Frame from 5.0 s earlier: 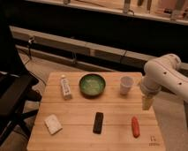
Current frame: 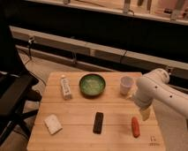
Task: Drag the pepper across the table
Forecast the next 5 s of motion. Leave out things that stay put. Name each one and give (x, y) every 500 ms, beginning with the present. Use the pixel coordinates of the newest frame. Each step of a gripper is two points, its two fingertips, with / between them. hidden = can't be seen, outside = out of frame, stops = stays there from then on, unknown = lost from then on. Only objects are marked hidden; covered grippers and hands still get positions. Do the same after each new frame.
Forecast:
red pepper: (135, 127) (135, 127) (134, 126) (134, 126) (133, 126) (132, 125) (132, 125) (131, 125) (130, 125) stops
robot's right gripper: (144, 120)/(128, 102) (143, 121)/(127, 104) (142, 122)/(126, 106) (142, 124)/(126, 107) (141, 125)/(126, 108) (140, 126)/(126, 109) (140, 127)/(126, 110) (140, 130)/(125, 113) (140, 132)/(126, 115) (138, 132)/(127, 119) (133, 127)/(130, 123)

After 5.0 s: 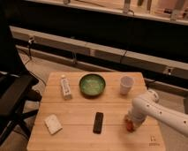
red pepper: (129, 124) (130, 123) (131, 122) (132, 122) (133, 121) (134, 120) (135, 119) (136, 118) (137, 118) (138, 117) (139, 116)
robot's right gripper: (133, 127)/(130, 123) (134, 127)/(130, 123) (135, 126)/(132, 122) (136, 125)/(132, 121) (137, 123)/(133, 120) (138, 123)/(134, 119) (139, 122)/(135, 118) (140, 121)/(136, 117) (141, 120)/(137, 116) (142, 120)/(138, 116) (143, 119)/(139, 115)

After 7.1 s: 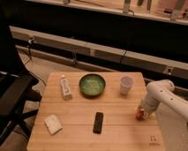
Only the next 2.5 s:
red pepper: (140, 114) (140, 114) (139, 113) (136, 108) (136, 107) (137, 106)
robot's right gripper: (143, 117)/(140, 113) (143, 117)/(140, 113) (142, 115)/(138, 111) (140, 111)/(136, 107) (139, 109)/(135, 105) (141, 110)/(136, 104)

